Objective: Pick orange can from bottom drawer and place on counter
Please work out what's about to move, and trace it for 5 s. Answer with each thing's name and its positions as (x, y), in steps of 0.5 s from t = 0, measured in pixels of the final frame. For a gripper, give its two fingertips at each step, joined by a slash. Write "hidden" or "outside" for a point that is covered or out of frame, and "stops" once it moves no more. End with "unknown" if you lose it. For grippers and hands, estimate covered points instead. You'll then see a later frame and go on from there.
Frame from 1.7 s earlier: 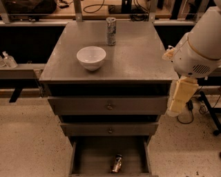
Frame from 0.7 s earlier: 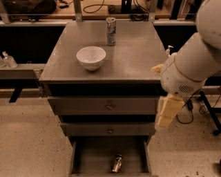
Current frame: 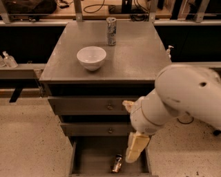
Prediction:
robot gripper: (123, 103)/(129, 161) (115, 117)/(122, 173) (113, 120)/(123, 174) (115, 117)/(130, 170) (116, 114)/(136, 166) (112, 131)/(137, 174) (112, 149)/(138, 176) (112, 158)/(140, 176) (112, 159)/(142, 176) (112, 158)/(142, 176) (112, 157)/(143, 176)

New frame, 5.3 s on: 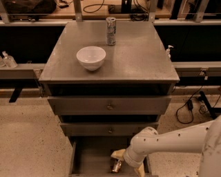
robot gripper: (111, 156)/(143, 176) (109, 157)/(140, 174) (108, 157)/(139, 171) (112, 154)/(140, 167) (114, 153)/(141, 166) (112, 154)/(139, 165) (108, 156)/(135, 165) (107, 157)/(133, 165) (105, 158)/(131, 165) (109, 161)/(127, 165) (110, 162)/(125, 165)

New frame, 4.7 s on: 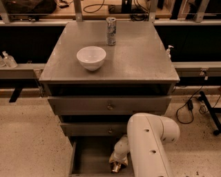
orange can: (117, 164) (117, 164) (117, 164) (113, 159) (112, 157) (112, 156) (109, 157) (106, 161) (104, 168) (101, 175) (102, 174)
robot gripper: (110, 162)/(126, 166) (110, 162)/(124, 165) (110, 161)/(122, 164) (107, 153)/(118, 159) (107, 150)/(116, 156) (106, 149)/(116, 155) (103, 149)/(113, 155) (98, 157)/(108, 157) (94, 166)/(104, 161) (91, 174)/(101, 164) (91, 176)/(102, 163)

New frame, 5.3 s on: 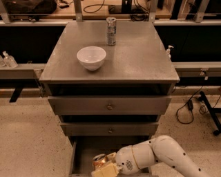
orange can: (104, 171) (114, 157) (124, 144) (136, 127) (148, 111) (154, 94) (154, 91) (163, 65) (160, 52) (154, 47) (151, 49)
robot gripper: (92, 175)/(103, 160) (104, 159)/(114, 144) (114, 145)/(125, 131) (126, 129)/(137, 114) (138, 113)/(148, 97) (144, 96)/(156, 80) (145, 93)/(156, 77) (153, 69)/(165, 52) (151, 55)/(162, 40) (145, 47)/(157, 36) (143, 49)/(154, 38)

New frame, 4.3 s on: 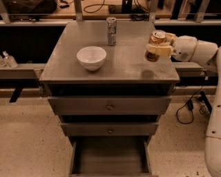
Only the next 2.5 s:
orange can: (155, 46) (152, 48) (149, 50) (146, 51) (145, 52) (145, 52)
robot gripper: (146, 47)/(158, 36) (144, 48)/(155, 38) (141, 50)/(152, 40) (138, 50)/(149, 41) (140, 54)/(151, 38) (142, 58)/(153, 35)

